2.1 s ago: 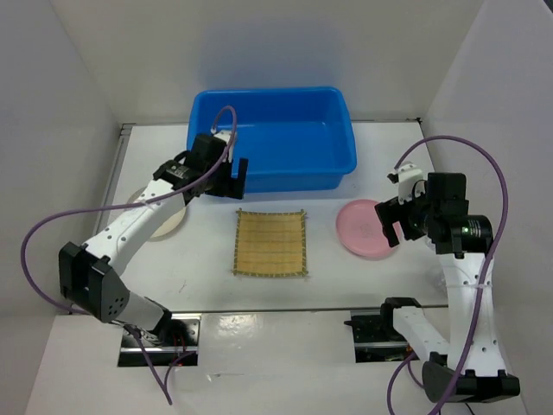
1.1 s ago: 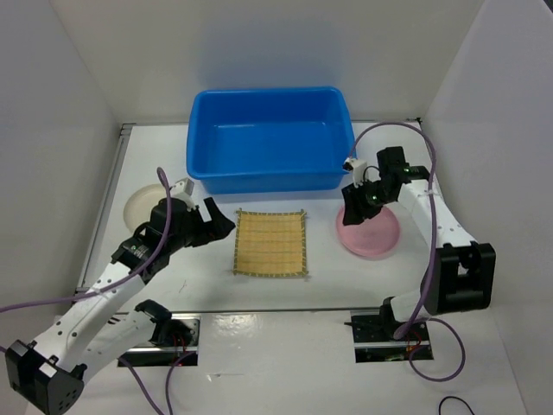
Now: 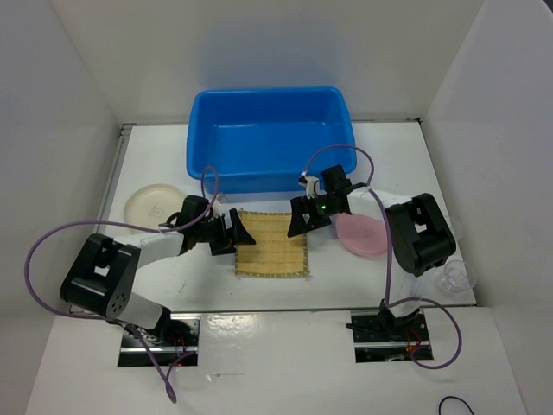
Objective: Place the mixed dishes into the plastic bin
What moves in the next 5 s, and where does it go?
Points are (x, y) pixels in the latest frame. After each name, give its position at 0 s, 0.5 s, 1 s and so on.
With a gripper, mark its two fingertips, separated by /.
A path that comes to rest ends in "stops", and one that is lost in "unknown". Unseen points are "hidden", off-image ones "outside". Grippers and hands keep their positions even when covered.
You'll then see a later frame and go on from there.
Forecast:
woven bamboo mat: (272, 244) (273, 247) (271, 247) (272, 182) (278, 124) (283, 124) (293, 141) (289, 147) (278, 148) (274, 151) (273, 151)
robot's left gripper: (237, 250)/(255, 242) (246, 252)/(256, 247) (250, 244)/(250, 244) (244, 179)/(244, 178) (255, 115)/(256, 115) (263, 121)/(263, 121) (279, 149)/(279, 148) (271, 152)/(278, 135) (252, 127)/(263, 107) (262, 160)/(281, 145) (125, 92)/(151, 63)
robot's right gripper: (289, 235)/(305, 230) (289, 237)/(302, 231) (290, 245)/(301, 239) (326, 213)/(343, 199) (380, 208)/(414, 196) (379, 222)/(412, 209) (370, 224)/(402, 209) stops

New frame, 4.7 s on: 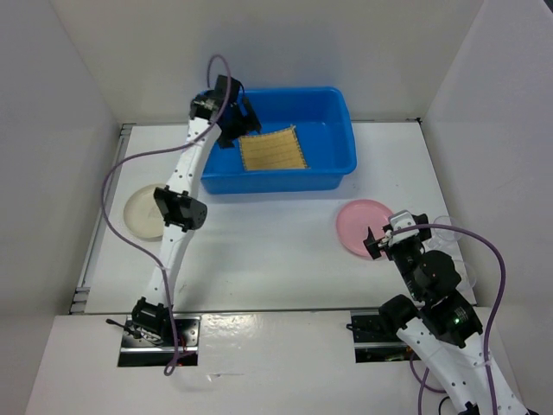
cream plate: (156, 211) (156, 211) (156, 211) (153, 206) (146, 190) (138, 174) (175, 115) (244, 86) (272, 131) (272, 144) (271, 146)
robot's left gripper: (233, 145)/(257, 132) (84, 135)/(101, 101) (141, 245)/(143, 214) (152, 253)/(152, 225) (151, 240)/(153, 221) (149, 226)/(149, 226) (137, 129)/(137, 129) (249, 102)/(249, 102) (254, 149)/(254, 149) (249, 164)/(258, 154) (223, 117)/(244, 101)
robot's right gripper: (369, 226)/(402, 211) (368, 226)/(401, 211) (368, 226)/(400, 211) (368, 227)/(400, 212) (366, 228)/(398, 212) (365, 228)/(396, 212) (365, 228)/(396, 212) (365, 229)/(396, 213) (364, 229)/(395, 212) (364, 229)/(395, 212) (343, 237)/(363, 213)

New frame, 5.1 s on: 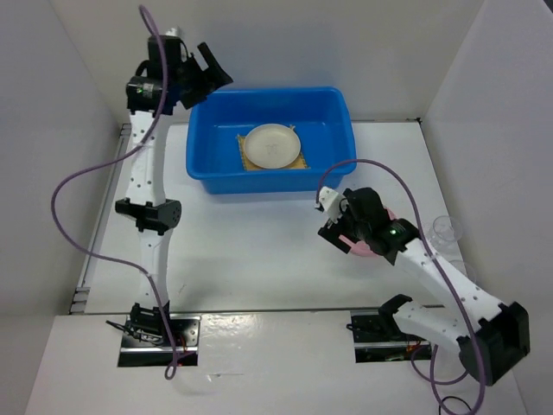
pink plate: (368, 228) (368, 228) (373, 221) (387, 202) (401, 182) (336, 122) (275, 115) (267, 133) (271, 145) stops
robot's left gripper: (207, 97)/(232, 81) (176, 120)/(207, 108) (128, 171)/(159, 153) (127, 190)/(157, 173) (130, 198)/(160, 182) (136, 202)/(164, 185) (134, 214)/(163, 197) (135, 218)/(163, 202) (135, 221)/(164, 204) (139, 219)/(167, 203) (160, 218)/(188, 206)
robot's right gripper: (336, 237)/(353, 211) (336, 245)/(350, 221) (338, 246)/(345, 234) (347, 234)/(347, 234) (376, 212)/(376, 212) (318, 132)/(318, 132) (251, 130)/(251, 130) (253, 162)/(253, 162) (260, 165)/(265, 152) (344, 85)/(375, 67) (393, 208)/(423, 198)

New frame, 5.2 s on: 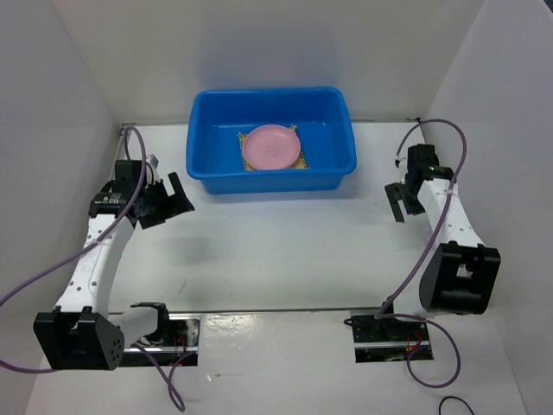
clear plastic cup: hidden (443, 233) (443, 233) hidden (315, 131) hidden (321, 129) stops
robot's left gripper: (165, 219)/(192, 207) (169, 219)/(196, 208) (167, 220)/(194, 208) (165, 222)/(193, 211) (165, 223)/(192, 211) (165, 226)/(193, 214) (165, 226)/(192, 214) (155, 222)/(183, 208) (159, 222)/(187, 208) (166, 225)/(195, 213) (180, 232)/(209, 224)
robot's right gripper: (405, 220)/(435, 211) (416, 226)/(446, 220) (432, 199)/(432, 199) (322, 80)/(322, 80) (301, 139)/(301, 139) (314, 138)/(315, 137) (308, 120)/(330, 105) (354, 108)/(388, 95) (412, 242)/(446, 235) (423, 265)/(456, 256) (439, 272)/(475, 271)

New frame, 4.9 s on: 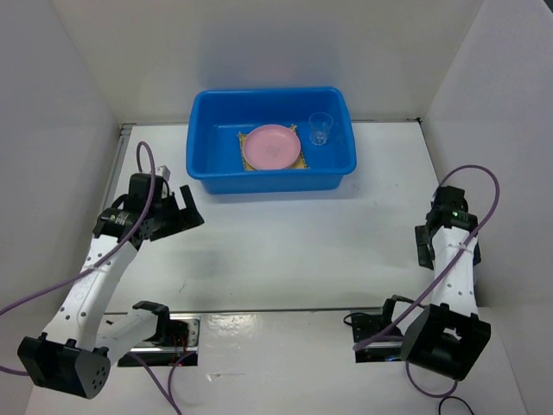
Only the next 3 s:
clear plastic cup: hidden hidden hidden (339, 129) (319, 144) hidden (322, 149)
robot's left gripper: (174, 230)/(203, 220) (189, 235)/(218, 229) (189, 234)/(218, 228) (179, 228)/(207, 220) (173, 226)/(202, 216) stops
robot's right gripper: (435, 268)/(471, 266) (434, 276)/(467, 273) (451, 257)/(451, 257) (358, 123)/(359, 123) (308, 156)/(308, 156) (315, 154)/(315, 154) (308, 144)/(329, 128)

